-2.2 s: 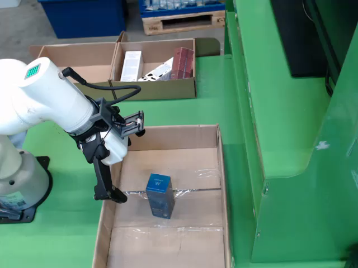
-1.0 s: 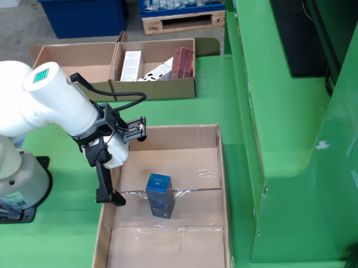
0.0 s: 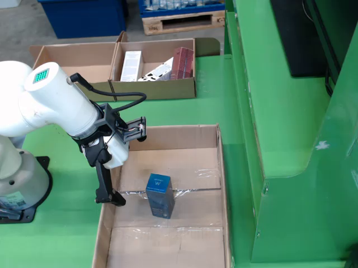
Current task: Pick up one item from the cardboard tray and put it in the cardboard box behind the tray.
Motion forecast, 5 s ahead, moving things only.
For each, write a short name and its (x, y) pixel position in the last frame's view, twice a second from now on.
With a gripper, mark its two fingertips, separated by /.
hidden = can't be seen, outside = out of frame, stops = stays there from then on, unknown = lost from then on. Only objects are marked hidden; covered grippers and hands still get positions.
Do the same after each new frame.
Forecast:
robot's right gripper: (127, 148)/(125, 197) (127, 148)/(125, 197) (127, 148)/(125, 197) (127, 149)/(125, 199) (135, 146)/(135, 196) (142, 146)/(143, 195) (149, 144)/(152, 193) (144, 160)/(147, 208) (158, 155)/(162, 203) (167, 138)/(172, 188) (167, 138)/(173, 187)

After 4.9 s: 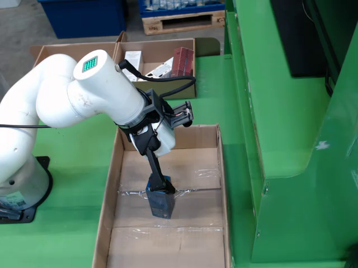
robot's right gripper: (167, 138)/(173, 187) (167, 138)/(173, 187) (168, 140)/(173, 189) (178, 148)/(184, 197) (189, 151)/(196, 200) (187, 149)/(193, 198) (173, 137)/(180, 187) (164, 128)/(170, 179) (155, 160)/(159, 209) (157, 163)/(162, 211) (157, 163)/(162, 211)

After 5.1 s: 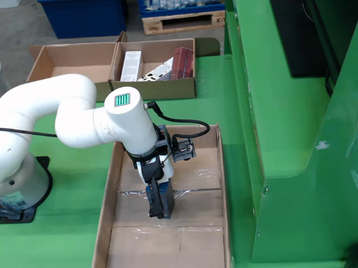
blue product box: (161, 195) (161, 195) (161, 195) (160, 196) (159, 197) (159, 197) (159, 197) (159, 197) (170, 179) (188, 151) (193, 129)
robot's right gripper: (157, 163)/(162, 211) (157, 163)/(162, 211) (159, 169)/(163, 209) (161, 178)/(163, 203) (162, 182)/(163, 201) (162, 182)/(163, 201) (162, 182)/(163, 201) (160, 184)/(162, 203) (167, 169)/(170, 188) (185, 134)/(189, 152) (191, 112)/(196, 130)

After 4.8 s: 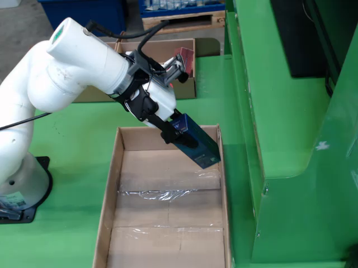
blue product box: (194, 141) (192, 111) (189, 109) (166, 99) (143, 89) (120, 79) (103, 79) (86, 80) (70, 81) (58, 82) (49, 68)
robot's right gripper: (190, 122)/(195, 140) (186, 96)/(192, 113) (182, 92)/(189, 107) (159, 71)/(171, 82) (135, 65)/(149, 73) (111, 66)/(126, 70) (91, 55)/(106, 57) (71, 63)/(87, 63) (57, 78)/(74, 76) (42, 77)/(59, 72) (34, 72)/(50, 64)

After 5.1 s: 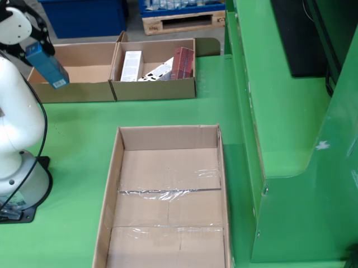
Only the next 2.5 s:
blue product box: (48, 65) (42, 40) (40, 32) stops
robot's right gripper: (34, 66)/(50, 59) (30, 42)/(46, 34) (29, 34)/(44, 27) (30, 36)/(45, 29) (30, 36)/(45, 29) (29, 45)/(44, 39)

